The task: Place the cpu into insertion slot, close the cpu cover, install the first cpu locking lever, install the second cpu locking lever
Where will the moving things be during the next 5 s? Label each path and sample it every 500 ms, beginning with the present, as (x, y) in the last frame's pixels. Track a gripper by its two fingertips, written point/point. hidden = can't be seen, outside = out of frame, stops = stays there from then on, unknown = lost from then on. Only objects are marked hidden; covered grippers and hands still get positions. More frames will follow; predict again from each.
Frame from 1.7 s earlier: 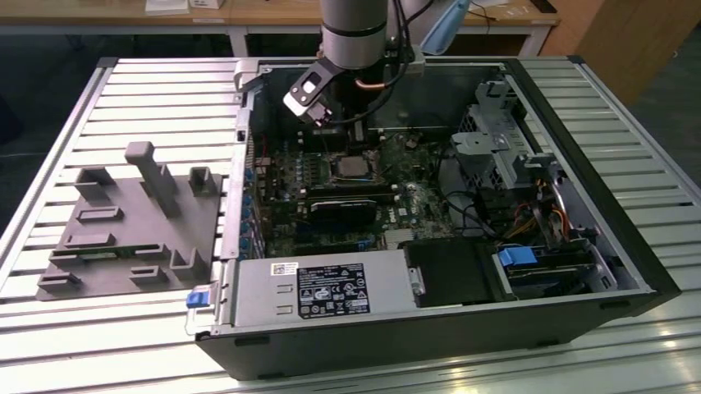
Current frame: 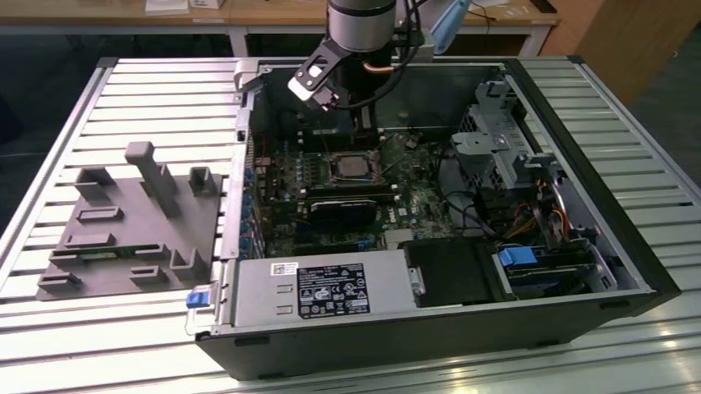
gripper: (361, 150)/(361, 149) (361, 148)/(361, 148) (361, 148)/(361, 148) (361, 148)/(361, 148) (361, 148)/(361, 148) (361, 148)/(361, 147) (362, 148)/(362, 147) (366, 147)/(366, 147) (370, 147)/(370, 147) (374, 147)/(374, 147) (379, 147)/(379, 146)

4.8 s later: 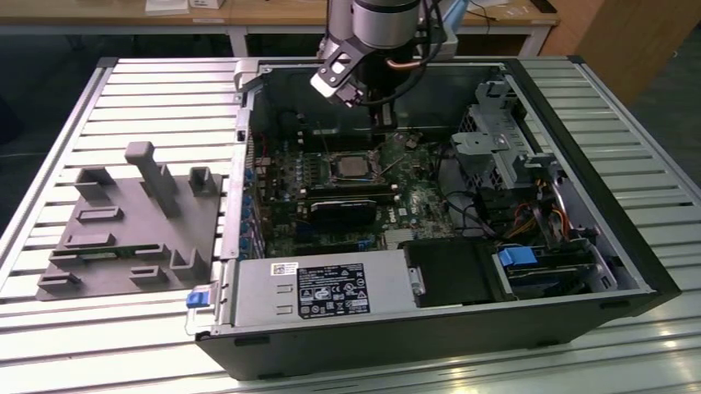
gripper: (377, 147)/(377, 147) (383, 147)/(383, 146) (390, 146)/(390, 146) (393, 146)/(393, 146) (393, 145)/(393, 144) (397, 144)/(397, 144) (404, 144)/(404, 144) (411, 144)/(411, 143) (413, 145)/(413, 144) stops

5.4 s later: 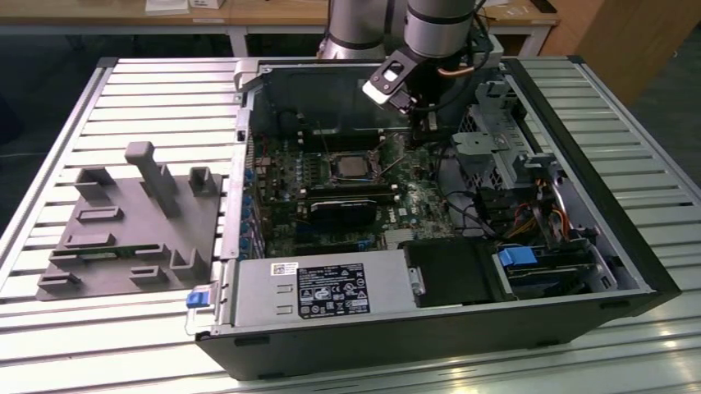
metal cpu locking lever: (391, 166) (391, 166) (390, 165) (388, 165) (386, 164) (383, 163) (381, 162) (378, 162) (376, 162) stops
gripper: (413, 150)/(413, 150) (413, 150)/(413, 150) (410, 151)/(410, 151) (403, 152)/(403, 151) (403, 152)/(403, 151) (399, 152)/(399, 152) (393, 152)/(393, 152) (387, 153)/(387, 152) (384, 153)/(384, 153) (383, 153)/(383, 153) (378, 153)/(378, 153)

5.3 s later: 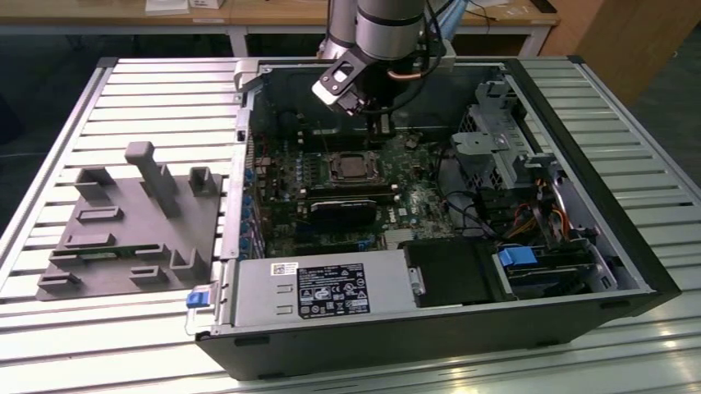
gripper: (373, 154)/(373, 154) (367, 156)/(367, 156) (362, 158)/(362, 158) (358, 161)/(358, 160) stops

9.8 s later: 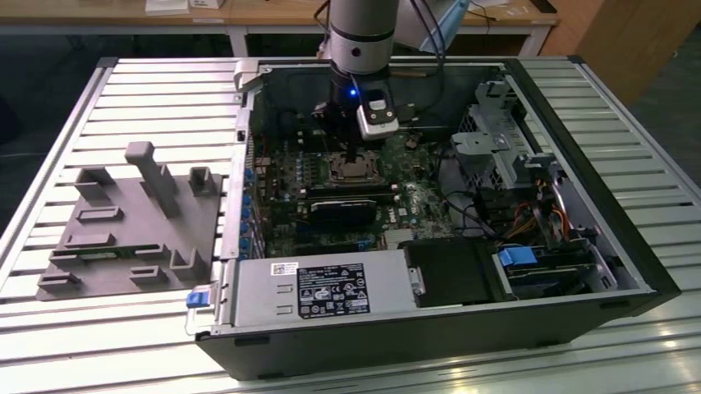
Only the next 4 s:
gripper: (353, 164)/(353, 164) (354, 164)/(353, 164) (355, 164)/(355, 164) (352, 165)/(352, 165) (349, 167)/(348, 167) (345, 168)/(345, 168) (343, 169)/(342, 169) stops

